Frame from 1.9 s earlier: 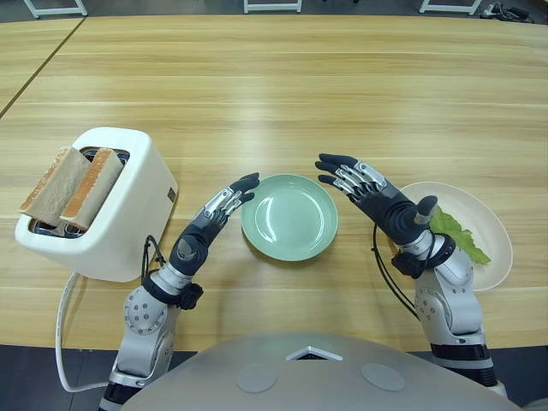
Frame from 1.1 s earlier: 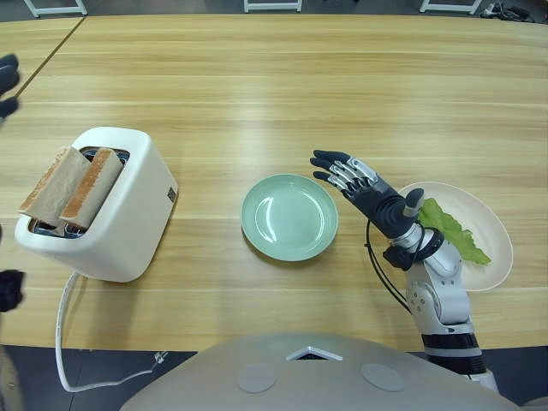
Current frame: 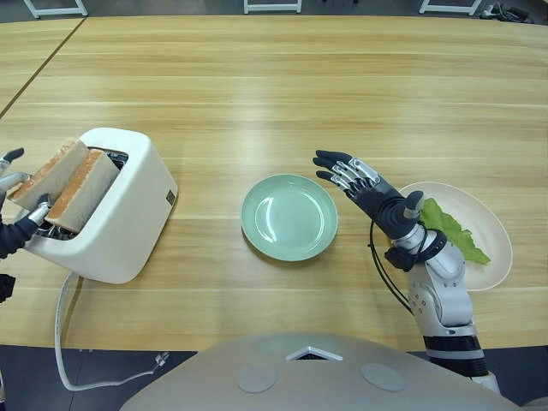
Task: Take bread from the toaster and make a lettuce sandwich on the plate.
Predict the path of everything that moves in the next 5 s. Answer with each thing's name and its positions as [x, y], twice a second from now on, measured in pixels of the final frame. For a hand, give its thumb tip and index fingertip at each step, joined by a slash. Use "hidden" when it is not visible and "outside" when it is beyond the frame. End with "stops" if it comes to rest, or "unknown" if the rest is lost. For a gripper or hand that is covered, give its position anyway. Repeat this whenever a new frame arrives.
first bread slice: [51, 178] [132, 119] [250, 135] [287, 211] [292, 222] [291, 221] [290, 220] [289, 218] stops
lettuce leaf: [443, 230] [443, 231] [443, 230] [446, 231] [435, 228] [363, 214] [291, 200] [285, 218] [288, 240] [291, 260] [291, 260]
white plate: [450, 236] [452, 238] [450, 236] [452, 239] [455, 245] [447, 244] [439, 243] stops
left robot hand: [46, 198]/[32, 178] [127, 128]/[118, 100] [250, 142]/[254, 118] [296, 225]/[305, 197] [284, 249]/[283, 182] [265, 244]/[266, 182] [247, 240]/[250, 182] [245, 241]/[249, 184] [245, 243]/[250, 187] [246, 246]/[251, 190] [247, 247]/[253, 191]
right robot hand: [418, 192]/[316, 152] [432, 170]/[341, 131] [455, 176]/[396, 134] [436, 235]/[437, 198] [422, 229]/[417, 202] [356, 212]/[352, 193] [291, 195]/[287, 184] [291, 212]/[280, 191] [302, 234]/[282, 201] [313, 254]/[285, 211] [313, 243]/[296, 222]

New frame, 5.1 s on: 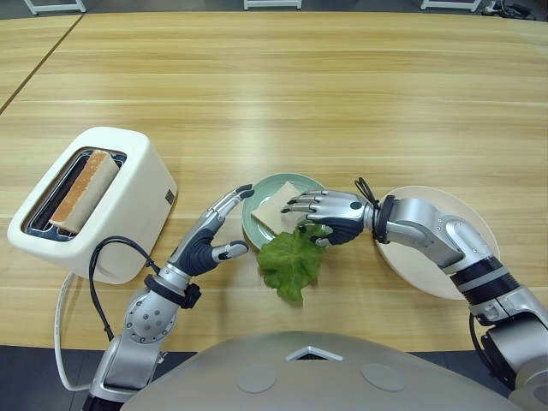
second bread slice: [85, 192] [85, 192] [85, 192] [85, 192] [85, 192] [85, 192] [85, 192] [85, 192] [85, 192] [80, 182] [124, 98]
lettuce leaf: [291, 260] [291, 261] [292, 262] [291, 261] [289, 253] [285, 233] [283, 222] stops
left robot hand: [247, 247]/[253, 192] [249, 249]/[255, 193] [249, 249]/[255, 194] [247, 249]/[254, 194] [246, 248]/[253, 194] [245, 247]/[251, 193] [244, 247]/[251, 193] [131, 211]/[111, 98] [106, 217]/[69, 175] [81, 198]/[57, 174] [114, 108]/[108, 79]
right robot hand: [313, 241]/[299, 225] [305, 243]/[289, 222] [302, 239]/[291, 226] [301, 231]/[292, 223] [303, 226]/[294, 216] [299, 212]/[287, 195] [297, 211]/[280, 181] [324, 211]/[298, 157] [329, 221]/[299, 161] [327, 223]/[300, 165] [337, 195]/[319, 139]

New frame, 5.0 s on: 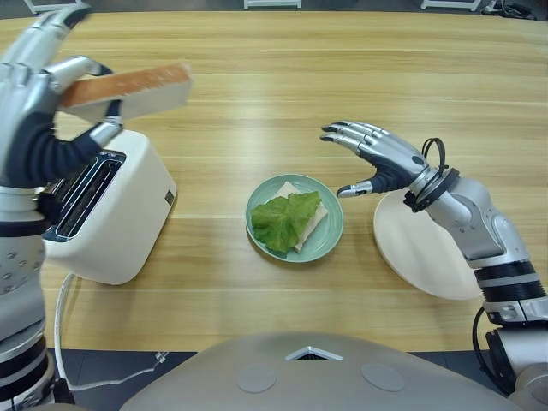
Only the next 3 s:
first bread slice: [291, 216] [291, 216] [290, 222] [288, 221] [286, 217] [282, 205] [274, 170]
second bread slice: [127, 92] [265, 158] [291, 193] [289, 198] [286, 199] [281, 191] [269, 157]
lettuce leaf: [283, 221] [283, 221] [281, 229] [279, 229] [276, 225] [272, 213] [262, 175]
green plate: [295, 218] [295, 218] [293, 220] [290, 219] [286, 216] [280, 204] [271, 169]
left robot hand: [116, 102]/[111, 73] [260, 163]/[264, 141] [284, 206]/[290, 182] [274, 235]/[279, 212] [262, 262]/[267, 241] [253, 270]/[256, 252] [253, 216]/[254, 199]
right robot hand: [337, 193]/[320, 137] [349, 180]/[340, 126] [346, 181]/[336, 129] [338, 212]/[327, 172] [328, 250]/[318, 224] [316, 268]/[307, 253] [296, 221]/[289, 205]

